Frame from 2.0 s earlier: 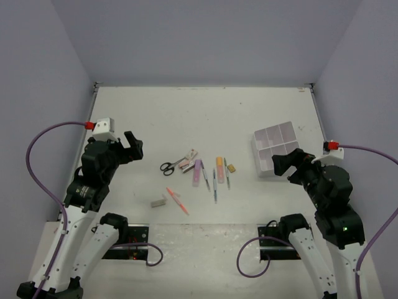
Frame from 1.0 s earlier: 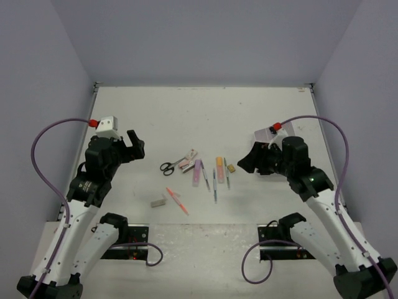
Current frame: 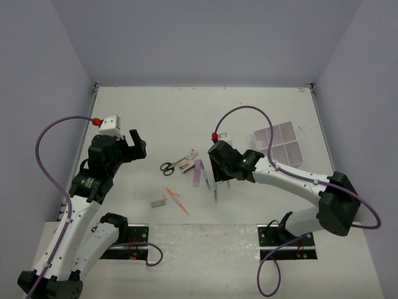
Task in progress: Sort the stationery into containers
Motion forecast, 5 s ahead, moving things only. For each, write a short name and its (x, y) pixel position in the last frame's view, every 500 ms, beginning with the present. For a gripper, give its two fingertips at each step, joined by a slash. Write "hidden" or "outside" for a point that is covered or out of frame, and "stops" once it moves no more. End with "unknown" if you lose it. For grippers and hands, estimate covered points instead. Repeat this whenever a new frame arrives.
green and clear pen: (227, 173) (227, 173) (227, 173) (227, 173) (226, 173) (233, 162) (238, 157) (239, 162) stops
robot's left gripper: (122, 146)/(145, 143) (122, 146)/(145, 143) (122, 145)/(145, 143) (122, 145)/(145, 143) (123, 145)/(146, 143) (132, 152)/(154, 148) (166, 183)/(179, 180) (154, 190)/(161, 187) (161, 190)/(166, 187) (161, 192)/(166, 190) (161, 194)/(164, 193)
robot's right gripper: (216, 175)/(225, 173) (223, 173)/(231, 171) (225, 173)/(231, 173) (226, 177)/(230, 177) (226, 177)/(228, 176) (234, 161)/(235, 160) (239, 166)/(240, 166) stops

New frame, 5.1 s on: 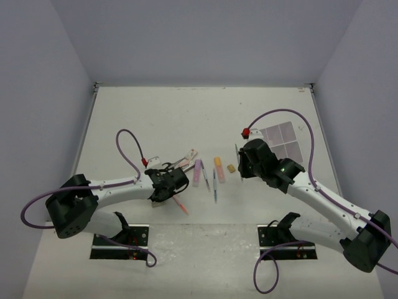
green and clear pen: (239, 163) (239, 163) (226, 166) (212, 174) (203, 182) (203, 179) (203, 178) (204, 177) (206, 173) (206, 170) (206, 169)
clear greenish pen cap: hidden hidden hidden hidden (190, 149) (192, 150) (195, 151) (197, 151) (201, 151) (203, 150) (204, 151)
robot's left gripper: (162, 194)/(165, 193) (163, 194)/(164, 194) (164, 182)/(164, 181) (184, 147)/(185, 147) (189, 147)/(190, 147) (192, 147)/(192, 148) (194, 148)/(195, 149) (197, 150)/(198, 151) (202, 149)/(202, 149) (204, 151)/(207, 153) (208, 156)/(209, 157)
robot's right gripper: (239, 168)/(241, 168) (240, 168)/(241, 167) (232, 165)/(234, 165) (208, 188)/(209, 187) (204, 188)/(204, 187) (204, 186)/(204, 185) (204, 185)/(204, 184) (205, 183)/(205, 182) (208, 179)/(208, 178) (206, 175)/(207, 174) (203, 176)/(205, 172)

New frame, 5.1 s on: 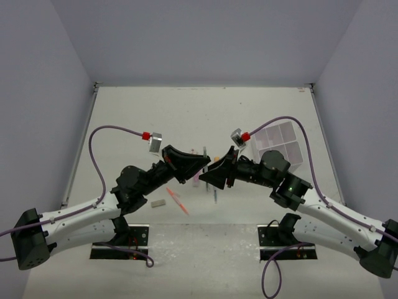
green and clear pen: (206, 169) (205, 168) (205, 168) (204, 169) (206, 168) (211, 164) (215, 161) (214, 160) (214, 154) hidden hidden
robot's left gripper: (209, 157)/(209, 158) (204, 152)/(208, 161) (198, 130)/(210, 138) (205, 138)/(213, 142) (213, 144)/(213, 145) (217, 139)/(217, 140) (220, 139)/(220, 139) (224, 138)/(225, 139) (198, 113)/(221, 117) (159, 141)/(183, 143) (158, 156)/(181, 161)
robot's right gripper: (199, 176)/(202, 170) (196, 174)/(196, 174) (194, 176)/(194, 175) (194, 176)/(195, 175) (196, 175)/(197, 174) (201, 168)/(202, 167) (207, 165)/(207, 164) (202, 163)/(203, 162) (201, 151)/(202, 150) (267, 119)/(269, 119) (299, 117)/(300, 118)

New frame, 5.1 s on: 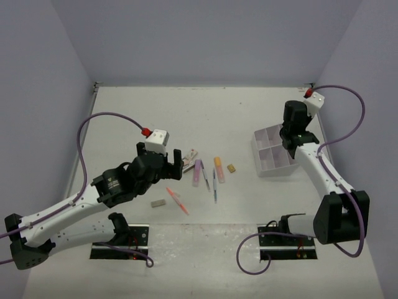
robot's left gripper: (159, 157)/(183, 162) (163, 163)/(185, 169) (163, 164)/(184, 171) (164, 164)/(186, 170) (145, 163)/(169, 160) (133, 155)/(159, 153) (131, 158)/(156, 157) (103, 162)/(126, 153) (109, 160)/(132, 153) stops
robot's right gripper: (297, 120)/(299, 120) (295, 122)/(297, 122) (294, 122)/(298, 125) (292, 118)/(301, 123) (227, 127)/(245, 128) (207, 169)/(214, 167) (187, 185)/(193, 182) (171, 201)/(177, 196) (174, 204)/(179, 200) (175, 203)/(178, 201) (175, 203)/(175, 203)

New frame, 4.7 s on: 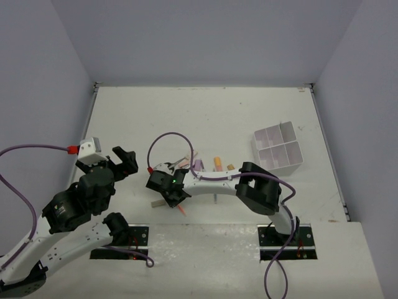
thin orange pen: (176, 202) (177, 198) (206, 187) (233, 179) (234, 180) (234, 180) (235, 180) (234, 180) (230, 182) (213, 192) (208, 194)
clear pinkish pen cap: hidden hidden (177, 195) (177, 195) (177, 195) hidden hidden hidden hidden (193, 154) (205, 156)
robot's left gripper: (110, 160)/(133, 152) (109, 160)/(133, 152) (125, 165)/(148, 155) (158, 189)/(177, 178) (171, 193)/(184, 184) (169, 198)/(181, 188) (172, 199)/(180, 193) (173, 198)/(178, 194) (175, 196)/(176, 196) (192, 158)/(192, 158) (206, 158)/(206, 158)
robot's right gripper: (175, 203)/(177, 201) (174, 202)/(174, 202) (205, 182)/(205, 182) (233, 179)/(233, 179) (234, 180)/(234, 180) (234, 180)/(234, 180) (234, 180)/(235, 180) (235, 180)/(236, 180) (233, 180)/(234, 180) (213, 195)/(213, 195) (208, 197)/(208, 197)

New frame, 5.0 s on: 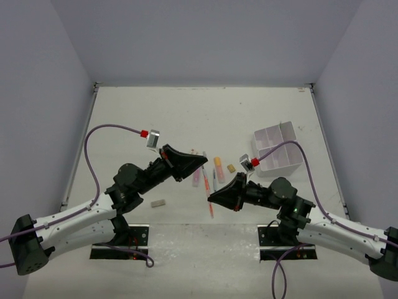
thin orange pen: (208, 194) (214, 187) (214, 185) (215, 182) (214, 179) (212, 176) (211, 176) (210, 176) (209, 177) (208, 177) (210, 174)
clear pinkish pen cap: (205, 156) (207, 159) (210, 160) (212, 161) (211, 159) (211, 157) (210, 157) (209, 158) hidden hidden hidden
robot's left gripper: (206, 158)/(206, 158) (208, 160)/(209, 160) (211, 162)/(211, 162) (213, 164)/(213, 164) (213, 162)/(213, 162) (213, 162)/(214, 162) (213, 162)/(213, 162) (211, 162)/(211, 162) (209, 151)/(214, 159) (208, 150)/(210, 152) (210, 152)/(211, 153)
robot's right gripper: (208, 197)/(208, 197) (213, 189)/(213, 189) (213, 188)/(213, 187) (215, 184)/(215, 184) (214, 179)/(215, 179) (212, 177)/(212, 177) (210, 177)/(212, 176) (203, 178)/(203, 178) stops

